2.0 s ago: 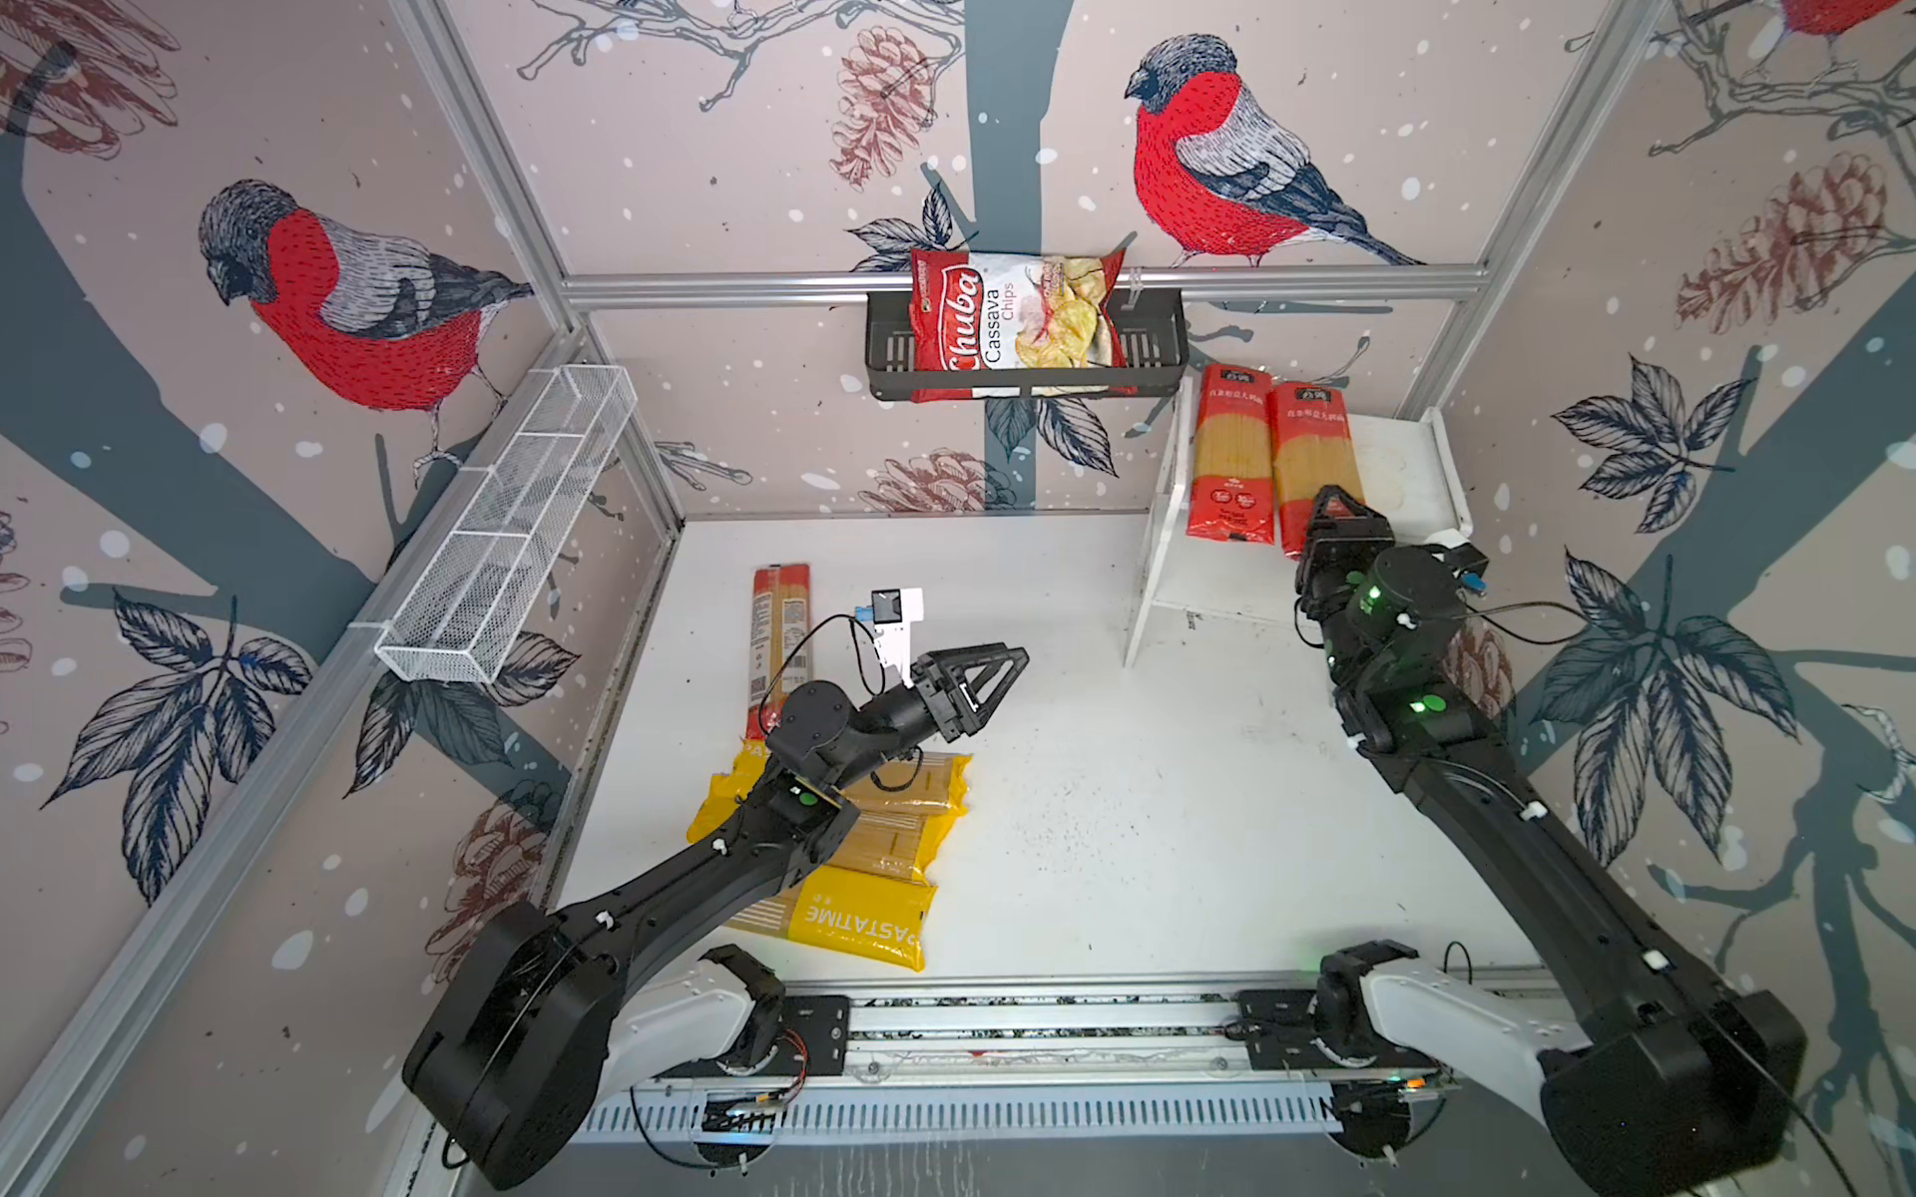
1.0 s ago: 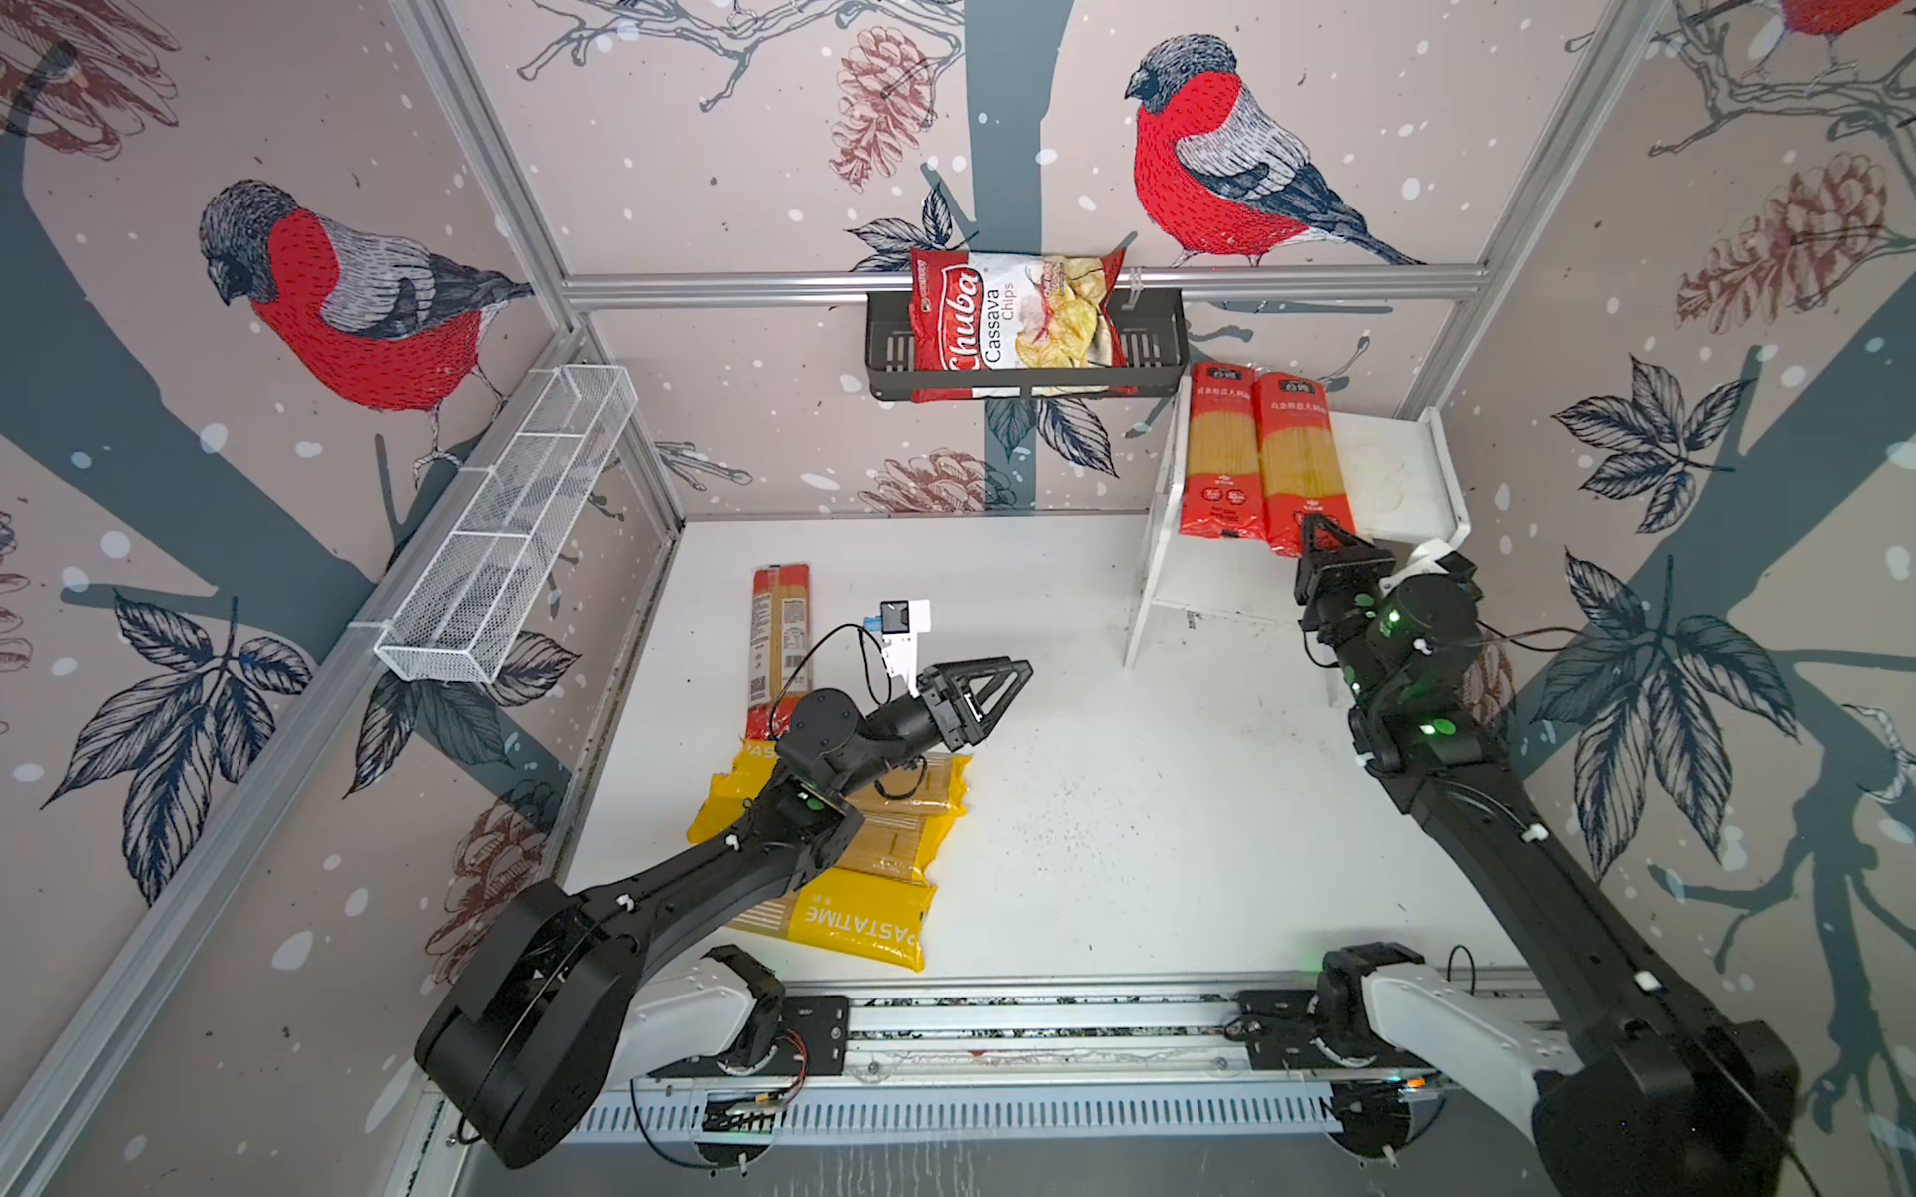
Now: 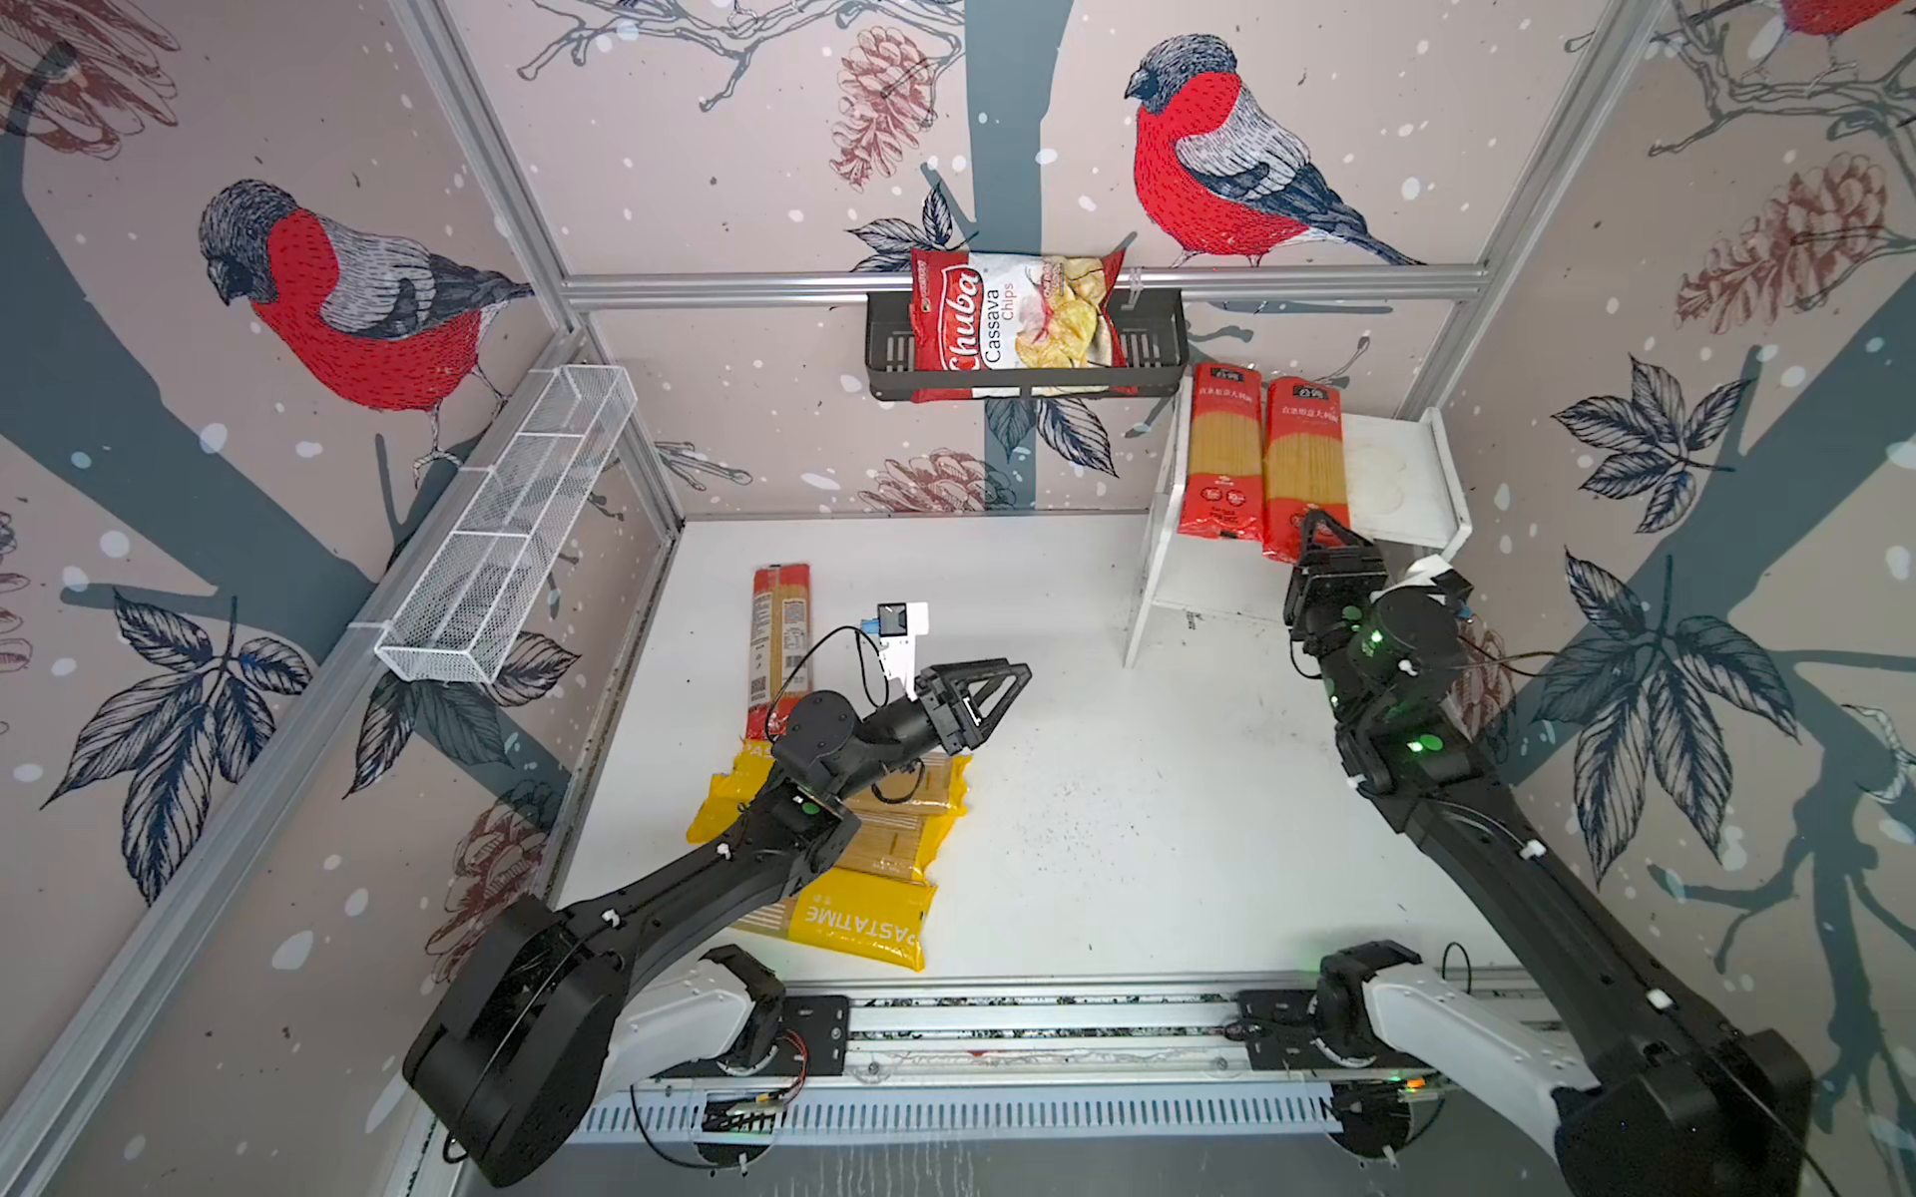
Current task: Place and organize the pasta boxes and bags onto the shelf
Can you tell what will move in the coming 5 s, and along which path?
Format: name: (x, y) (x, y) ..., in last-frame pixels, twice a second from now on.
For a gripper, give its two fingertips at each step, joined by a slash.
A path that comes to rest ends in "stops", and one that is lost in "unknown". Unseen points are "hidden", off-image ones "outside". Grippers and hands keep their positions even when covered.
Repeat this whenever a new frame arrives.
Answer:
red spaghetti bag: (778, 652) (778, 652) (778, 652) (808, 643) (848, 631) (922, 636) (976, 650) (974, 655) (969, 653) (972, 672) (990, 711)
robot's left gripper: (1008, 663)/(1027, 670) (935, 626)/(972, 623) (790, 664)/(838, 639) (762, 658)/(809, 631) (848, 650)/(892, 634) (955, 663)/(998, 654) (1035, 758)/(1077, 759) (958, 761)/(1005, 755) (908, 727)/(958, 716) (889, 724)/(940, 711) (917, 736)/(965, 725)
robot's right gripper: (1315, 512)/(1305, 548) (1286, 585)/(1290, 623) (1105, 728)/(1137, 744) (1074, 724)/(1106, 734) (1083, 730)/(1115, 740) (1089, 725)/(1122, 737) (1108, 715)/(1141, 726) (1065, 720)/(1102, 725) (998, 657)/(1040, 651) (996, 689)/(1028, 682) (1012, 807)/(1045, 798)

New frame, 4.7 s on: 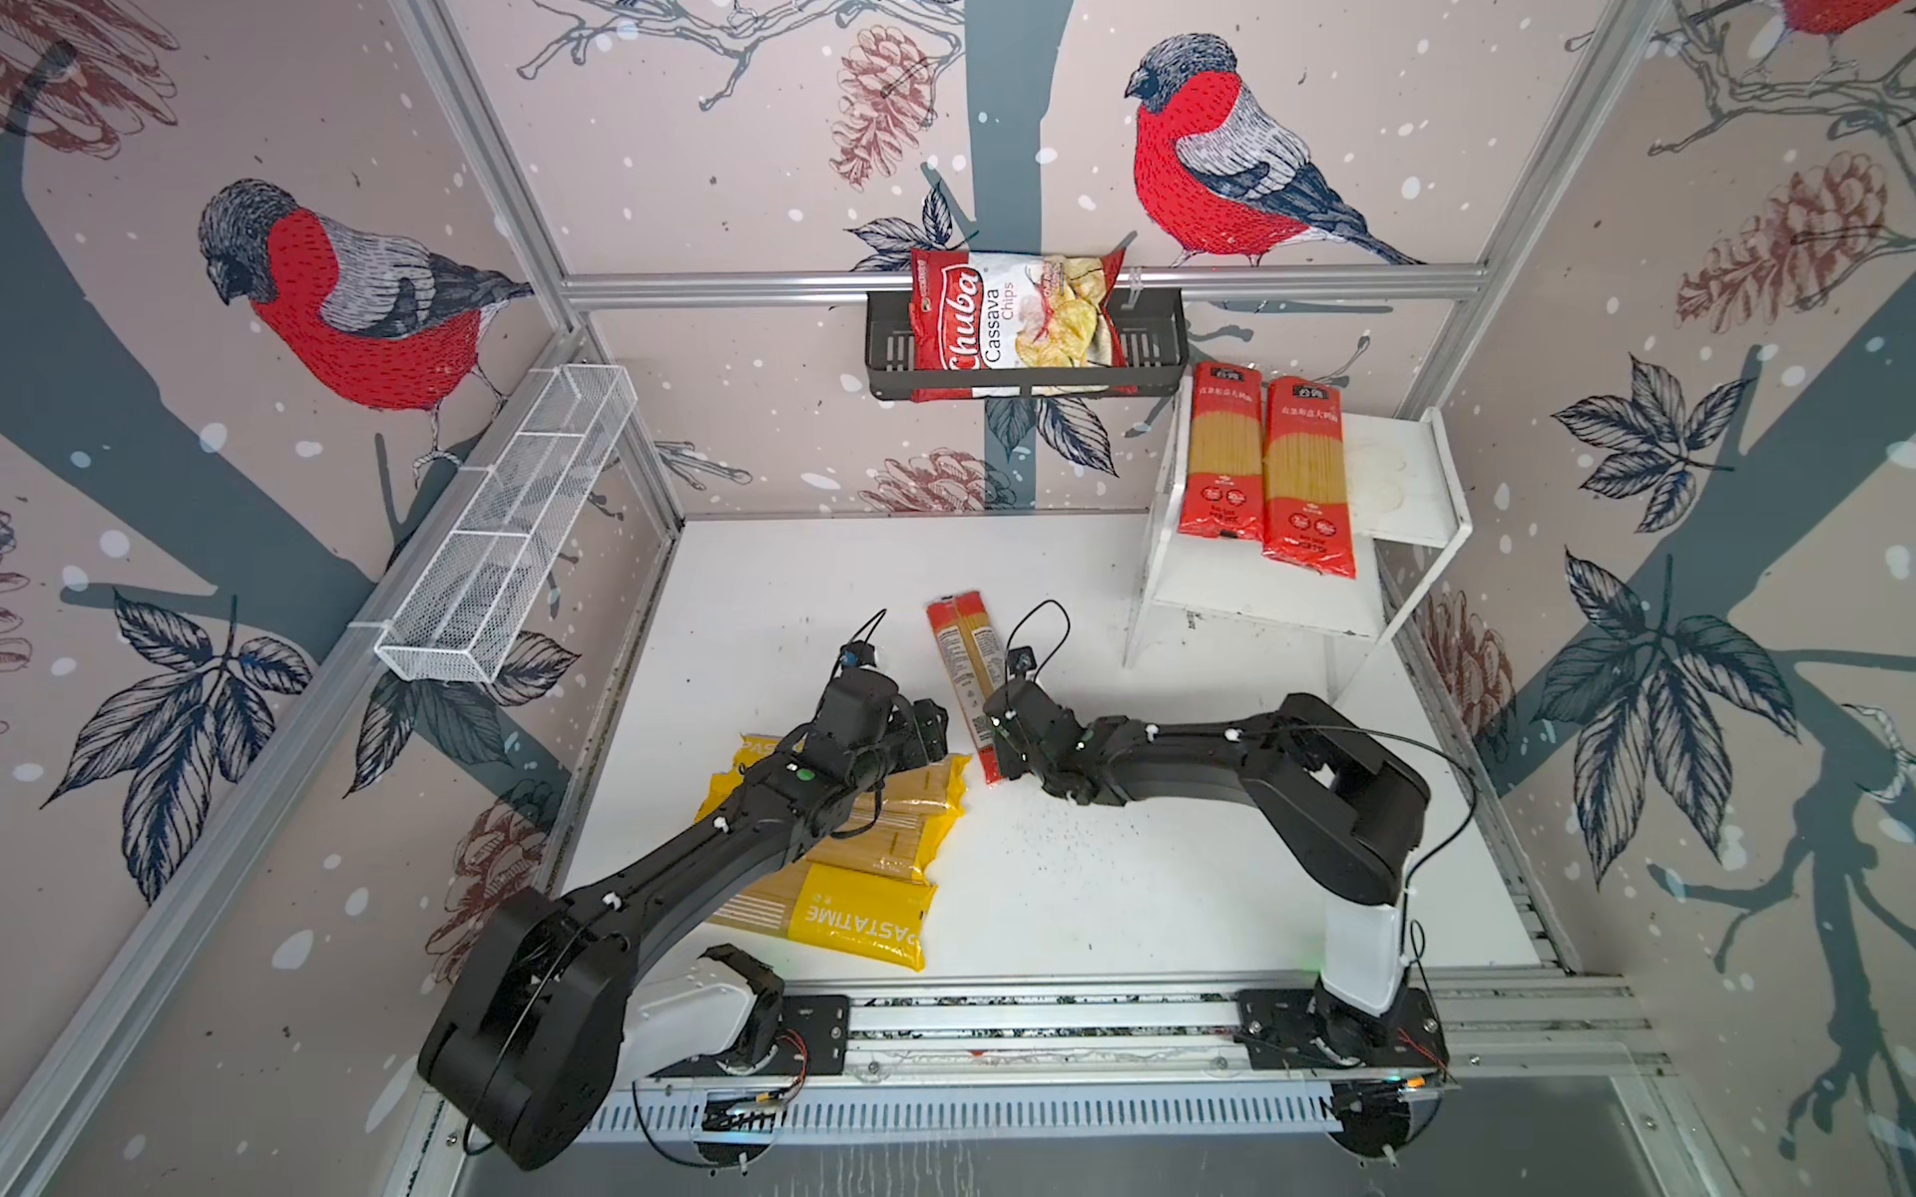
red spaghetti bag: (976, 685) (999, 728) (1003, 736) (1003, 736) (1004, 735) (1024, 730) (1027, 727) (998, 737) stops
robot's left gripper: (893, 729)/(944, 716) (930, 726)/(976, 716) (955, 739)/(990, 733) (964, 742)/(985, 739) (974, 741)/(987, 739) (951, 723)/(973, 719) (877, 727)/(903, 717) (865, 732)/(902, 718) (933, 737)/(975, 726) (938, 740)/(975, 727) (961, 738)/(980, 731)
robot's right gripper: (1001, 737)/(1032, 729) (1022, 793)/(1059, 786) (1040, 744)/(1066, 750) (1010, 750)/(1030, 756) (1013, 763)/(1019, 766) (1042, 737)/(1047, 738) (1031, 751)/(1037, 748) (978, 766)/(1007, 752) (1039, 756)/(1065, 756) (1022, 768)/(1042, 771) (999, 767)/(1018, 771)

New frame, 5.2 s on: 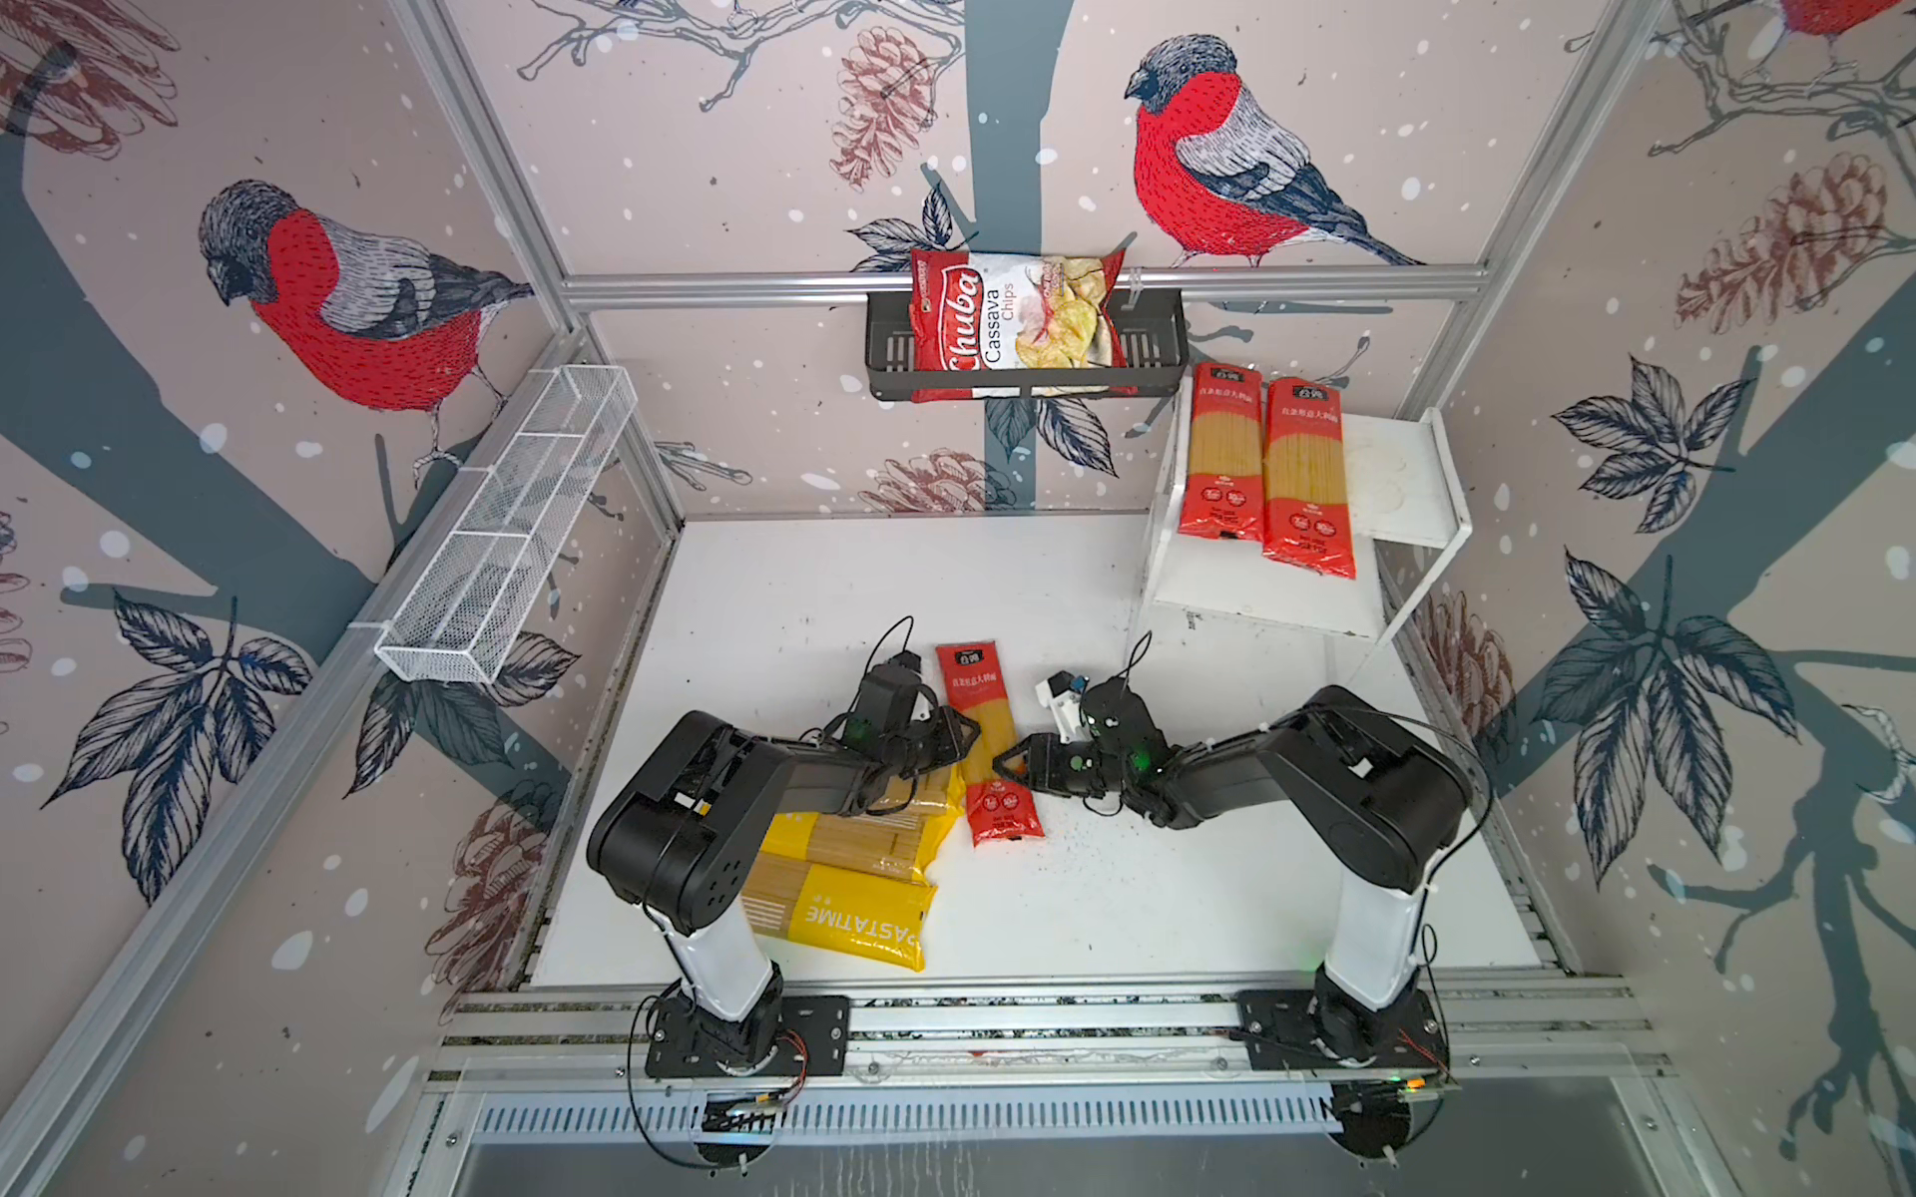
red spaghetti bag: (988, 739) (1006, 748) (1012, 712) (1012, 702) (1013, 690) (1036, 626) (1068, 596) (1077, 581) (1137, 528) (1278, 443) (1351, 460)
robot's left gripper: (966, 737)/(980, 732) (949, 717)/(973, 707) (936, 703)/(973, 685) (997, 674)/(1013, 670) (1018, 654)/(1022, 653) (1026, 580)/(1030, 578) (1065, 555)/(1068, 553) (1069, 546)/(1072, 544) (1062, 534)/(1072, 530) (1040, 565)/(1053, 564) (1004, 626)/(1018, 624)
robot's right gripper: (994, 768)/(1008, 772) (1014, 770)/(1019, 772) (1018, 741)/(1022, 742) (1016, 740)/(1020, 739) (1026, 735)/(1034, 734) (1060, 746)/(1071, 746) (1093, 690)/(1089, 693) (1109, 664)/(1106, 664) (1130, 626)/(1127, 627) (1287, 516)/(1285, 522) (1396, 510)/(1393, 521)

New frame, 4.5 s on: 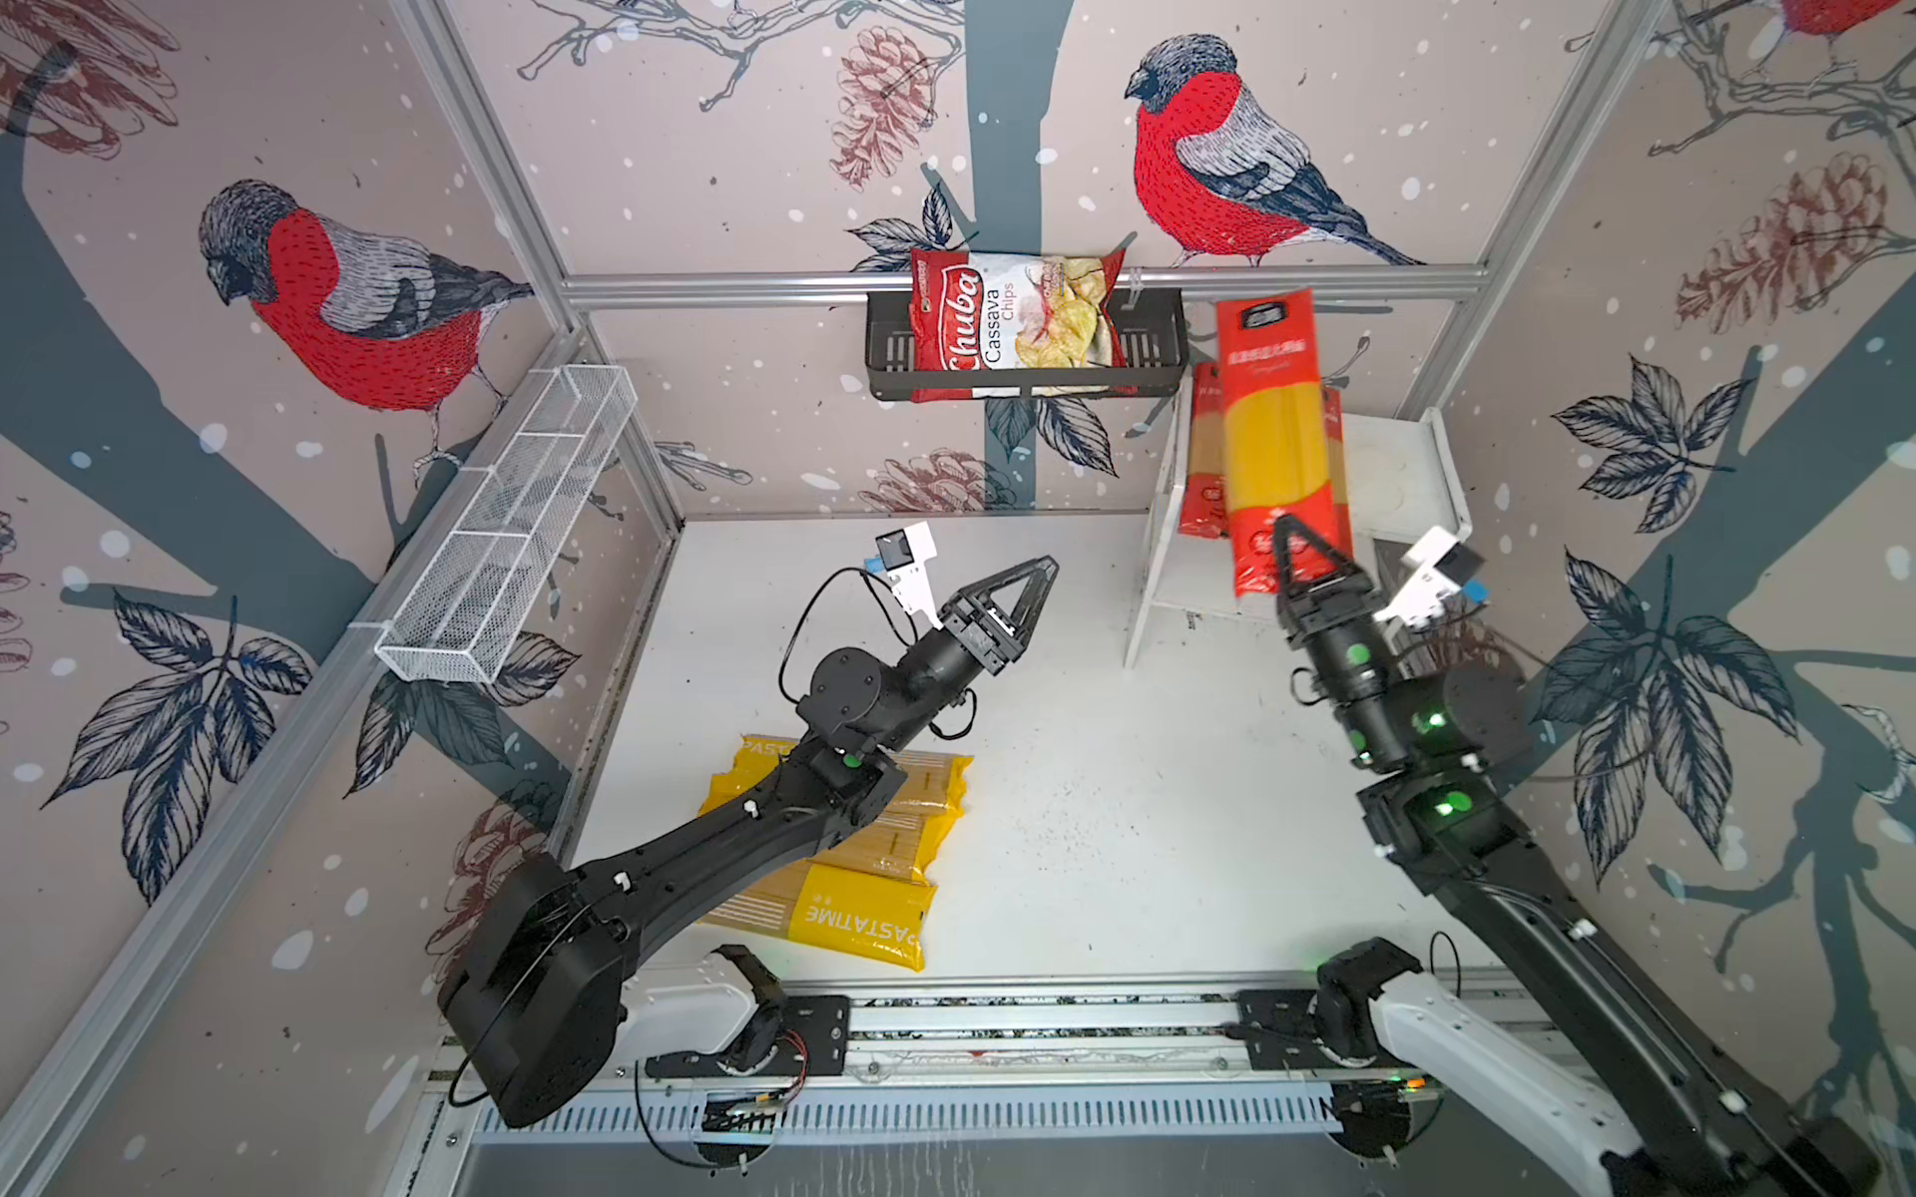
red spaghetti bag: (1278, 443) (1351, 460) (1386, 476) stops
robot's left gripper: (1040, 565)/(1053, 564) (1004, 626)/(1018, 624) (997, 644)/(1014, 640) (997, 645)/(1015, 642) (1004, 649)/(1022, 646) (1003, 641)/(1024, 638) (992, 641)/(1027, 639) (951, 678)/(998, 677) (864, 738)/(933, 727) (829, 776)/(895, 752) (829, 791)/(885, 765)
robot's right gripper: (1287, 516)/(1285, 522) (1396, 510)/(1393, 521) (1408, 516)/(1404, 528) (1404, 538)/(1393, 573) (1395, 542)/(1392, 554) (1397, 525)/(1389, 558) (1311, 567)/(1310, 602) (1095, 680)/(1120, 702) (1026, 731)/(1064, 743) (958, 768)/(997, 768) (950, 781)/(985, 786)

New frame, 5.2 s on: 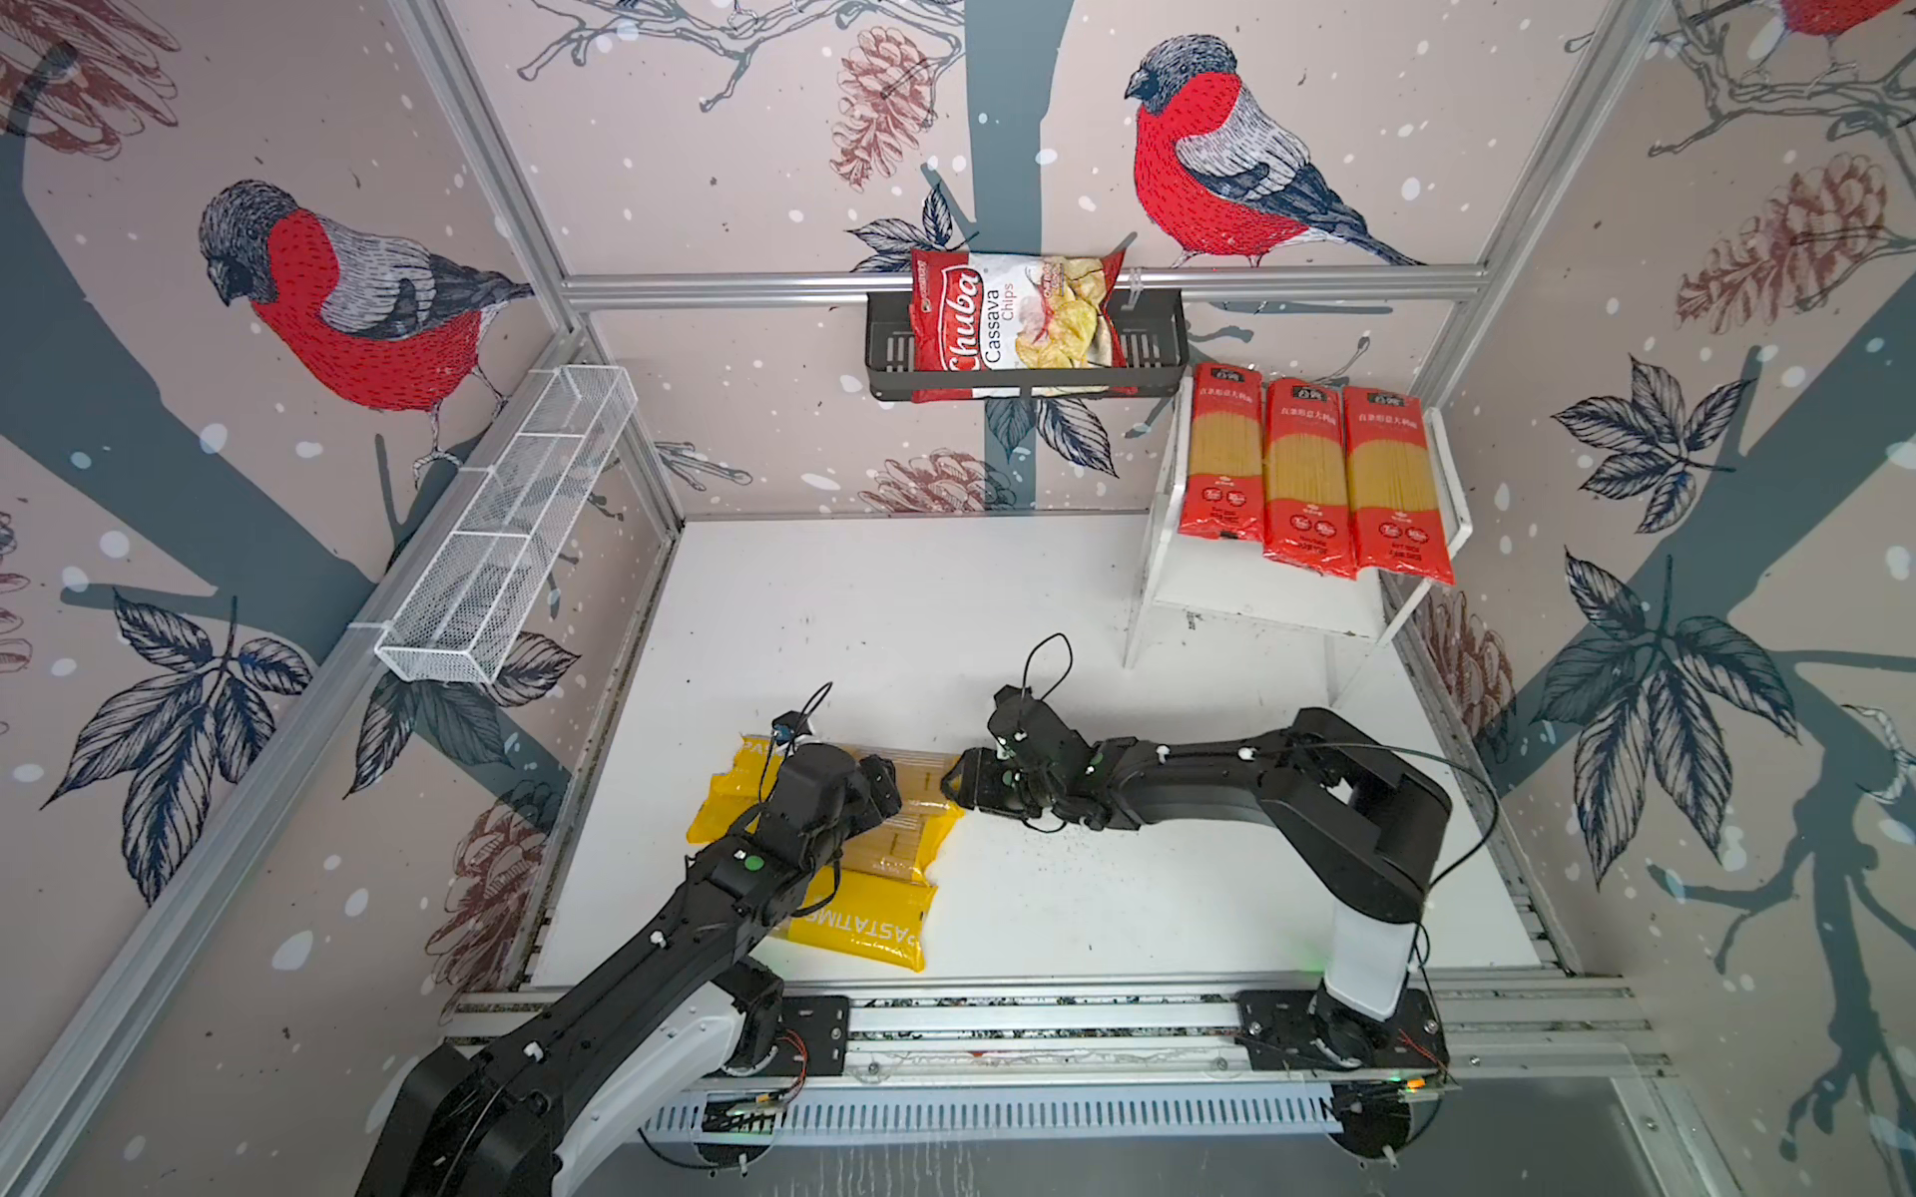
yellow spaghetti bag: (853, 775) (868, 772) (994, 769) (999, 772) (1003, 775) (1001, 777) (1000, 782) stops
robot's left gripper: (835, 792)/(889, 767) (833, 767)/(884, 744) (858, 769)/(909, 751) (923, 785)/(973, 775) (952, 802)/(1000, 794) (948, 825)/(998, 810) (955, 805)/(1000, 786) (933, 766)/(978, 747) (958, 808)/(1003, 793) (958, 796)/(996, 782) (971, 792)/(981, 789)
robot's right gripper: (941, 786)/(971, 793) (963, 775)/(964, 776) (1091, 780)/(1093, 780) (1092, 776)/(1126, 783) (1065, 799)/(1092, 802) (1056, 738)/(1087, 740) (1046, 780)/(1073, 780) (1045, 810)/(1071, 812) (1058, 799)/(1080, 805) (1025, 799)/(1046, 808) (999, 801)/(1015, 810)

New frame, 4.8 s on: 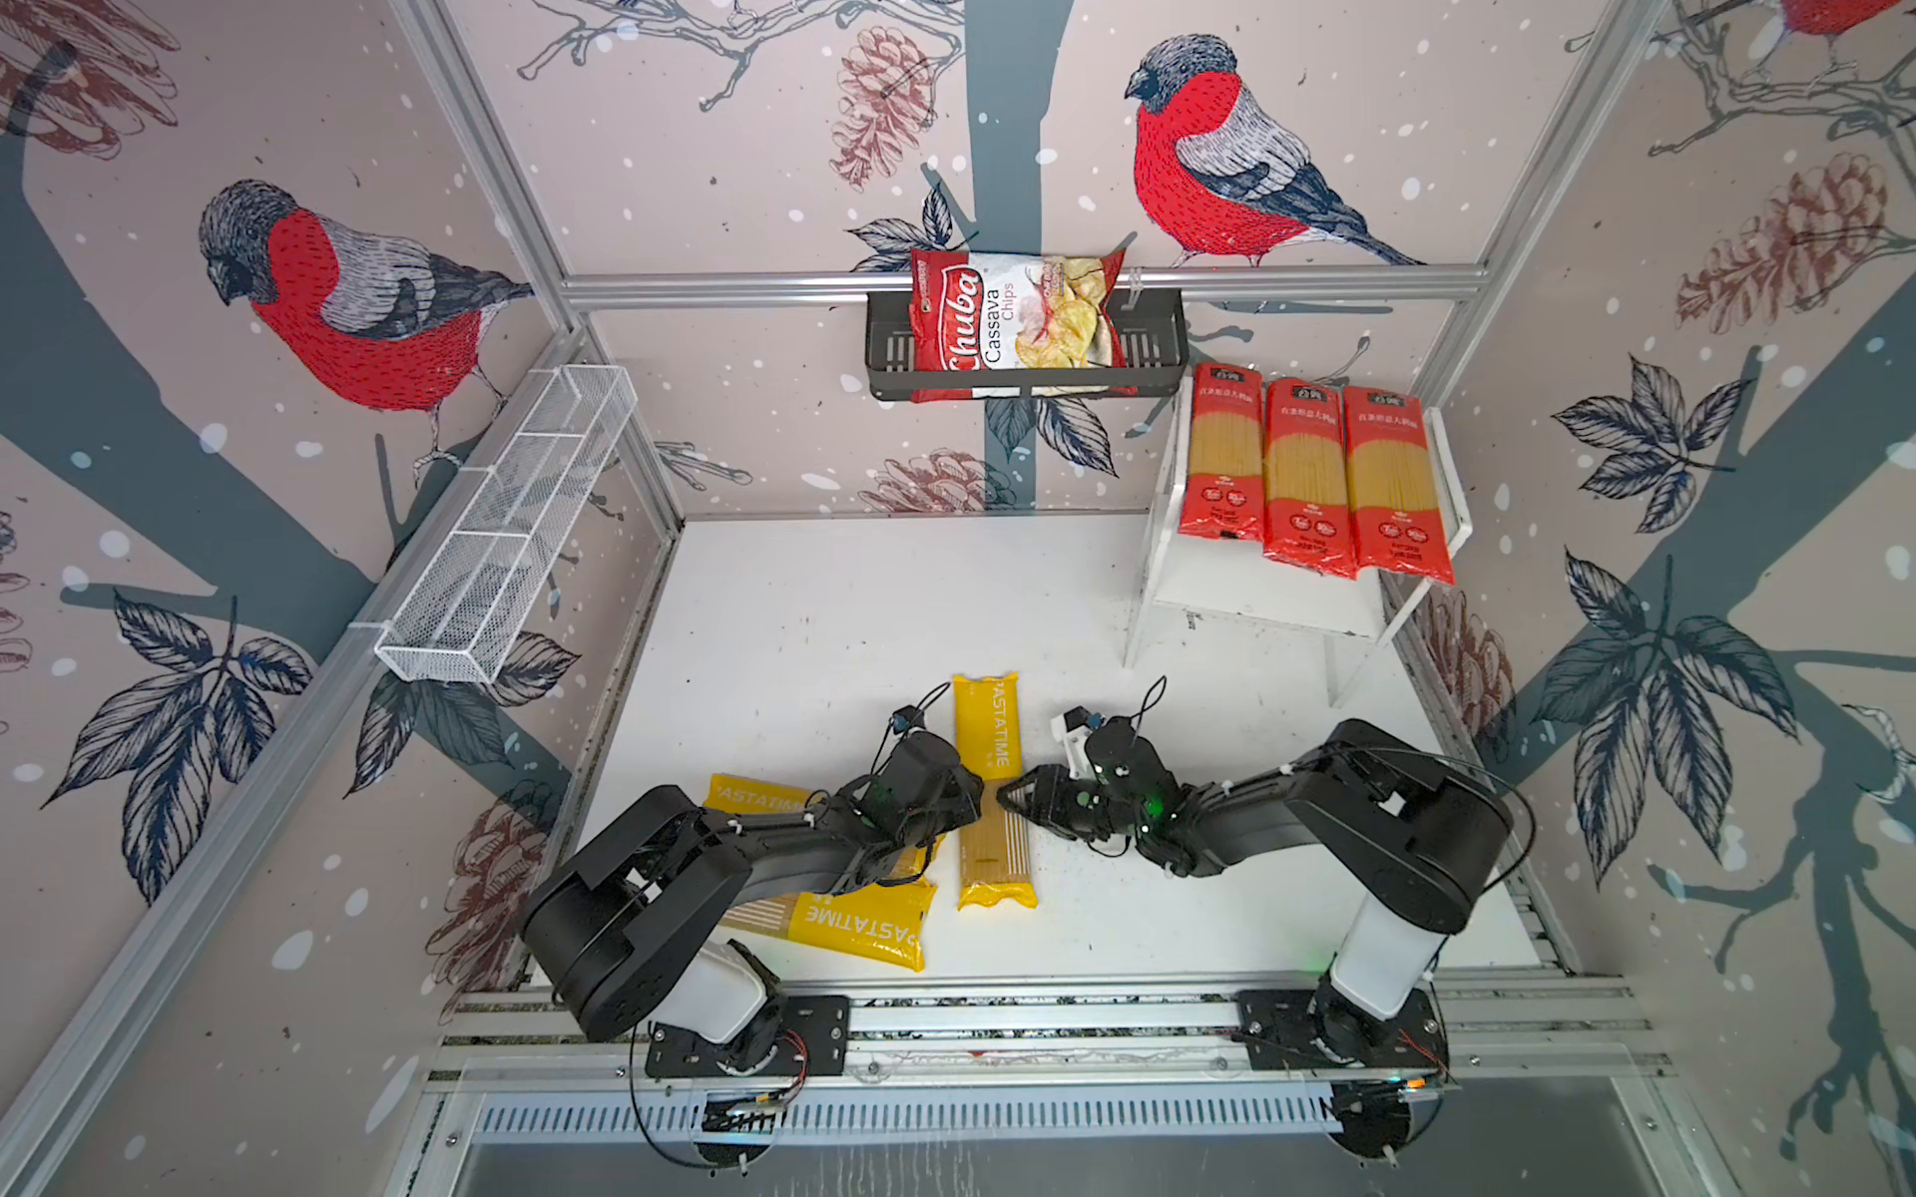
yellow spaghetti bag: (994, 790) (991, 795) (1014, 791) (1050, 774) (1088, 754) (1108, 749) (1120, 744) (1136, 731) (1161, 691) (1188, 675) (1197, 647)
robot's left gripper: (963, 794)/(981, 788) (975, 798)/(984, 795) (962, 779)/(983, 771) (973, 763)/(1010, 752) (1060, 714)/(1085, 712) (1089, 711)/(1110, 712) (1125, 695)/(1135, 695) (1144, 694)/(1150, 694) (1171, 647)/(1176, 645) (1199, 633)/(1204, 631) (1203, 611)/(1208, 606)
robot's right gripper: (998, 798)/(1016, 807) (990, 807)/(1004, 814) (1012, 807)/(1016, 809) (1054, 785)/(1057, 786) (1089, 767)/(1092, 768) (1110, 763)/(1112, 764) (1120, 763)/(1122, 764) (1131, 765)/(1135, 767) (1140, 769)/(1147, 772) (1159, 756)/(1164, 758) (1184, 737)/(1187, 744)

